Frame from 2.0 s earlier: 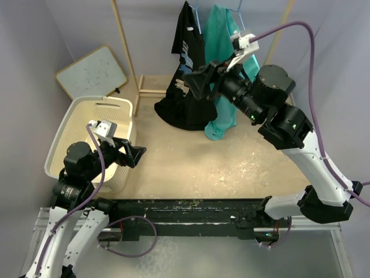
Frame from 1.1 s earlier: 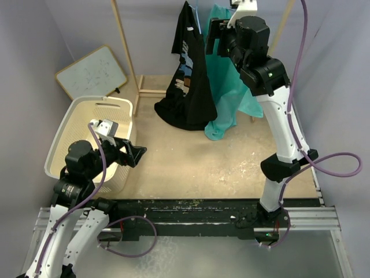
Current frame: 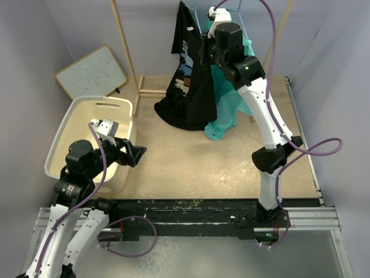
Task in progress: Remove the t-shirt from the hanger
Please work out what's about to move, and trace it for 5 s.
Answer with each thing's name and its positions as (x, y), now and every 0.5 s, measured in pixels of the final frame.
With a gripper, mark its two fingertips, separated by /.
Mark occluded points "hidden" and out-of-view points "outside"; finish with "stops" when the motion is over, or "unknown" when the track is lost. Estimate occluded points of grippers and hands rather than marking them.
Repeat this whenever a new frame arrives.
black t-shirt: (189, 83) (197, 78) (207, 92) (207, 135) (199, 164) (194, 166) (191, 166) (188, 165) (177, 157) stops
blue wire hanger of the black t-shirt: (195, 24) (206, 24) (211, 44) (197, 102) (190, 133) (186, 138) (182, 137) (178, 133) (167, 128) (163, 129) (162, 124)
robot's left gripper: (129, 140)/(146, 148) (129, 140)/(145, 147) (127, 139)/(145, 147) (132, 123)/(149, 137) (140, 104)/(153, 130) (160, 117)/(164, 136) (171, 124)/(171, 138) (173, 133)/(173, 133) (159, 126)/(159, 127) (155, 130)/(155, 130) (141, 127)/(141, 127)
robot's right gripper: (202, 51)/(202, 51) (217, 42)/(217, 42) (223, 67)/(223, 67) (224, 133)/(224, 133) (223, 158)/(223, 158) (221, 162)/(221, 162) (216, 159)/(216, 159) (213, 155)/(214, 151) (220, 155)/(223, 150) (233, 141)/(233, 141) (244, 138)/(244, 138)

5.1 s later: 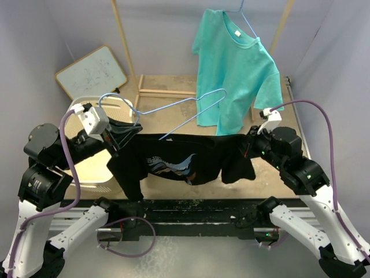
black t-shirt: (176, 159) (167, 175) (167, 179) (168, 182) stops
blue wire hanger of the black t-shirt: (162, 123) (178, 125) (188, 143) (193, 149) (189, 148) (185, 148) (186, 121) (188, 68) (184, 38) (183, 17) (177, 25)
robot's left gripper: (142, 124)/(142, 125) (165, 124)/(165, 124) (182, 146)/(182, 146) (186, 145)/(186, 146) (181, 144)/(181, 144) (178, 145)/(178, 146) (153, 118)/(166, 141) (121, 132)/(140, 146) (109, 143)/(128, 153) (118, 143)/(136, 154) (120, 143)/(138, 154)
robot's right gripper: (236, 141)/(237, 141) (236, 151)/(246, 139) (225, 141)/(236, 130) (223, 146)/(231, 136) (224, 150)/(228, 144) (222, 155)/(222, 155) (221, 144)/(221, 144) (210, 84)/(211, 84) (199, 40)/(199, 40) (197, 23)/(197, 23) (188, 35)/(191, 35)

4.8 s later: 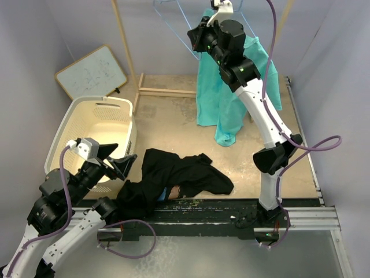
black t-shirt: (168, 182) (168, 182) (168, 182) (168, 182) (166, 178) (141, 160) (80, 130) (84, 143) (92, 128) (93, 115) (104, 135)
robot's left gripper: (119, 143)/(137, 154) (135, 142)/(153, 155) (158, 156)/(174, 166) (157, 166)/(174, 177) (169, 176)/(169, 177) (150, 110)/(150, 110) (58, 84)/(58, 84) (97, 119)/(97, 119) (81, 100)/(82, 100) (83, 103)/(88, 101) (104, 131)/(118, 128)
robot's right gripper: (190, 31)/(191, 31) (189, 71)/(208, 67) (221, 132)/(237, 124) (224, 149)/(240, 142) (225, 150)/(240, 143) (225, 150)/(241, 142) (223, 149)/(239, 142) (223, 149)/(239, 141) (223, 150)/(238, 143) (221, 149)/(236, 143) (224, 140)/(241, 134)

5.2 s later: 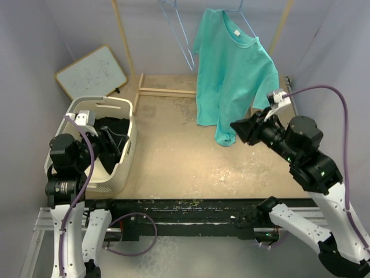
teal t-shirt: (233, 75) (233, 75) (233, 75) (233, 75) (229, 76) (228, 76) (230, 78) (234, 83) (237, 96) (229, 146) (212, 165)
blue wire hanger of the teal t-shirt: (240, 31) (240, 31) (240, 31) (240, 31) (237, 31) (236, 31) (238, 32) (242, 37) (241, 52) (220, 113) (207, 135)
robot's left gripper: (115, 135)/(128, 136) (125, 138)/(137, 141) (148, 141)/(160, 147) (143, 140)/(155, 146) (143, 141)/(155, 147) (143, 141)/(155, 147) (142, 140)/(154, 147) (141, 140)/(159, 151) (146, 138)/(160, 150) (147, 111)/(159, 138) (175, 111)/(181, 133)
robot's right gripper: (232, 123)/(235, 121) (212, 89)/(232, 82) (240, 26)/(266, 28) (260, 32)/(276, 35) (255, 31)/(271, 32) (247, 36)/(260, 36) (242, 42)/(243, 42) (245, 35)/(246, 35) (248, 69)/(248, 69) (234, 142)/(234, 142) (227, 154)/(227, 154)

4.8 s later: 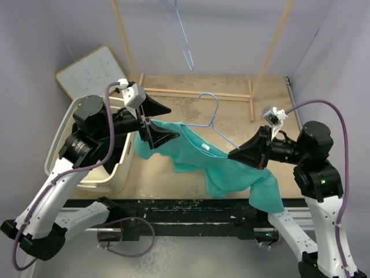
teal t-shirt: (214, 164) (209, 168) (208, 168) (188, 165) (171, 163) (174, 164) (174, 172) (165, 187) stops
blue wire hanger of the teal t-shirt: (208, 134) (204, 137) (200, 136) (177, 133) (158, 130) (156, 135) (164, 132) (183, 133) (193, 154) (196, 151) (213, 137)
robot's left gripper: (171, 110)/(179, 133) (182, 112)/(186, 134) (200, 128)/(200, 135) (184, 132)/(184, 132) (156, 126)/(156, 126) (143, 136)/(143, 136) (145, 134)/(145, 134) (182, 131)/(182, 131) (186, 149)/(186, 149) (193, 145)/(193, 145) (183, 119)/(191, 141)
robot's right gripper: (229, 154)/(229, 154) (225, 155)/(225, 155) (222, 152)/(222, 152) (223, 155)/(226, 144) (227, 146)/(227, 146) (254, 130)/(254, 130) (239, 140)/(242, 140) (248, 147)/(257, 136) (233, 152)/(239, 140) (229, 155)/(231, 151) (235, 147)/(235, 147)

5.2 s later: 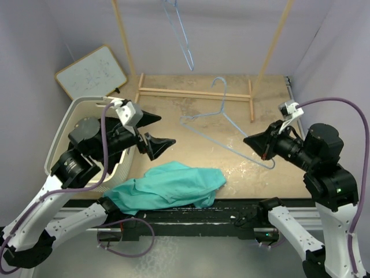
teal t-shirt: (165, 188) (165, 188) (165, 188) (165, 188) (165, 188) (165, 188) (165, 188) (156, 165) (135, 123) (108, 100) (92, 87)
blue wire hanger of the teal t-shirt: (225, 127) (231, 57) (233, 31) (232, 29) stops
robot's left gripper: (162, 118)/(175, 139) (154, 135)/(169, 152) (156, 140)/(170, 157) (158, 141)/(172, 158) (172, 156)/(186, 169) (174, 175)/(190, 189) (176, 180)/(188, 190) (178, 168)/(178, 168) (121, 87)/(121, 87) (76, 72)/(76, 72) (57, 62)/(58, 62)
robot's right gripper: (245, 138)/(245, 138) (246, 69)/(246, 69) (250, 29)/(250, 29) (237, 40)/(242, 40) (252, 97)/(274, 96) (253, 136)/(274, 134) (250, 141)/(270, 139) (249, 142)/(269, 139) (249, 142)/(269, 139) stops

